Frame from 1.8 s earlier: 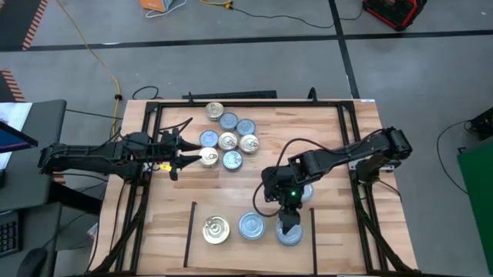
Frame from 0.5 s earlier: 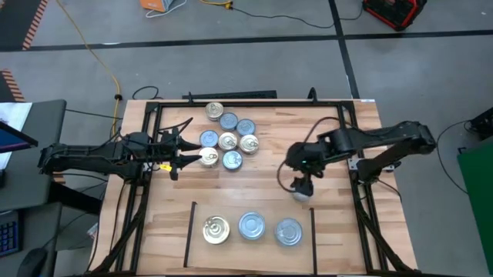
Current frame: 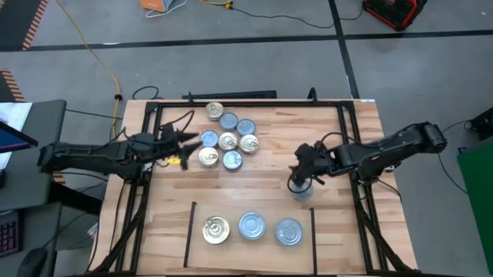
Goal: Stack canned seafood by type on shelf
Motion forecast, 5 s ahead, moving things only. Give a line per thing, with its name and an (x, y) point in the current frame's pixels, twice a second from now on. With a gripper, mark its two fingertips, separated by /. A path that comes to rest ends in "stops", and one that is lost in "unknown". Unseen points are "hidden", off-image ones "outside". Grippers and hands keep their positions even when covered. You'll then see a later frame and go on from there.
gold-lidded can with blue label: (209, 157) (209, 157) (209, 157) (209, 157) (209, 157) (208, 157) (207, 159) (205, 162) (201, 161) stops
robot's left gripper: (199, 131)/(203, 137) (206, 115)/(209, 119) (204, 108)/(207, 111) (203, 108)/(206, 111) (195, 122)/(198, 125) (197, 134)/(200, 137) (198, 151)/(201, 154) (196, 157)/(196, 157) (186, 153)/(186, 153) (194, 150)/(195, 151) (197, 147)/(192, 161)
robot's right gripper: (289, 165)/(298, 154) (280, 147)/(289, 137) (278, 150)/(286, 140) (275, 148)/(283, 137) (279, 138)/(288, 127) (274, 132)/(284, 122) (276, 133)/(285, 123) (273, 141)/(282, 129) (272, 144)/(280, 133) (271, 146)/(278, 134) (271, 149)/(277, 137)

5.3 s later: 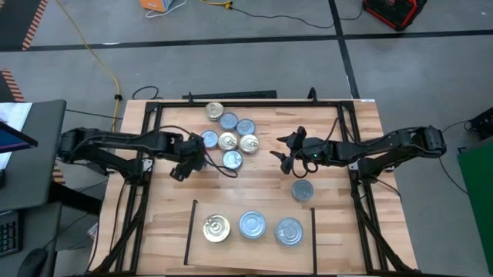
gold-lidded can with blue label: (200, 162) hidden hidden (209, 148) (206, 167) (207, 212) (209, 225) (211, 229) (213, 229) stops
robot's left gripper: (201, 152)/(193, 166) (203, 155)/(194, 167) (196, 155)/(190, 162) (201, 143)/(198, 152) (204, 162)/(201, 170) (207, 208)/(205, 215) (215, 213)/(214, 219) (215, 221)/(213, 227) (212, 218)/(212, 225) (216, 211)/(215, 222) (216, 211)/(214, 222)

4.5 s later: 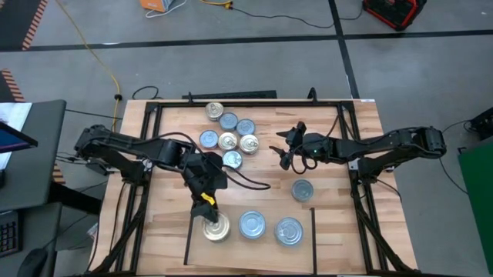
robot's left gripper: (216, 211)/(215, 222) (216, 211)/(214, 222) (224, 158)/(222, 170) (213, 113)/(218, 121) (204, 102)/(210, 109) (206, 121)/(211, 127) (208, 132)/(212, 138) (206, 138)/(207, 140) (200, 134)/(201, 134) (201, 132)/(201, 132) (196, 125)/(198, 127)
robot's right gripper: (270, 146)/(276, 133) (270, 146)/(276, 134) (269, 149)/(275, 137) (268, 158)/(273, 145) (269, 157)/(274, 143) (268, 158)/(273, 144) (273, 150)/(279, 137) (275, 151)/(281, 138) stops

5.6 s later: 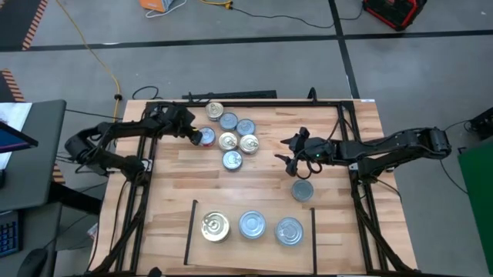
silver can with red label: (206, 137) (202, 134) (200, 132) (200, 135) (195, 141) (194, 141) (194, 142) (192, 145) (190, 149) hidden hidden
robot's left gripper: (195, 129)/(200, 133) (195, 129)/(195, 129) (190, 129)/(190, 129) (196, 124)/(196, 124) (195, 128)/(195, 128) (189, 143)/(190, 145) (189, 141)/(191, 143) (190, 149)/(190, 149) (185, 156)/(185, 156) (184, 154)/(184, 154) (180, 149)/(185, 154)

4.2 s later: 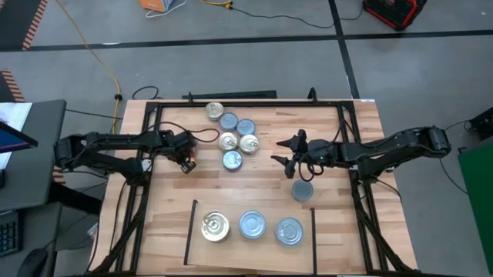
silver can with red label: (190, 150) hidden hidden hidden (202, 149) (223, 157) (247, 173) (271, 202) (279, 220) (287, 233) (294, 237)
robot's left gripper: (185, 156)/(185, 156) (184, 151)/(184, 152) (179, 143)/(187, 151) (184, 142)/(194, 151) (195, 139)/(198, 143) (221, 131)/(222, 139) (245, 169)/(246, 177) (271, 197)/(270, 205) (271, 233)/(269, 241) (283, 226)/(282, 235) (294, 230)/(293, 239)
robot's right gripper: (271, 156)/(276, 143) (271, 157)/(276, 144) (271, 157)/(276, 144) (271, 159)/(276, 146) (271, 158)/(276, 145) (269, 159)/(273, 144) (282, 168)/(286, 152) (300, 151)/(308, 138) (299, 154)/(306, 142) stops

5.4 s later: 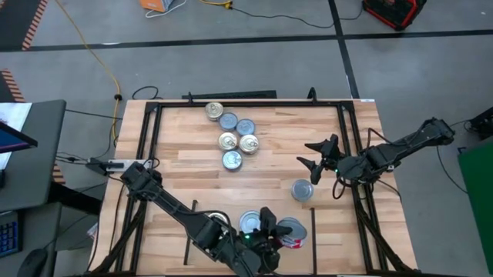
robot's left gripper: (290, 229)/(289, 237) (296, 227)/(292, 232) (290, 224)/(285, 229) (291, 227)/(283, 235) (288, 229)/(280, 238) (286, 229)/(278, 238) (278, 211)/(272, 223) (259, 160)/(257, 170) (232, 117)/(233, 125) (210, 107)/(214, 113) (200, 103)/(205, 107)
robot's right gripper: (297, 157)/(305, 145) (297, 157)/(305, 145) (297, 157)/(305, 145) (297, 157)/(305, 145) (297, 157)/(305, 145) (297, 157)/(305, 145) (296, 159)/(304, 146) (294, 162)/(301, 149) (292, 159)/(299, 145) (281, 155)/(289, 142) (284, 149)/(291, 136)

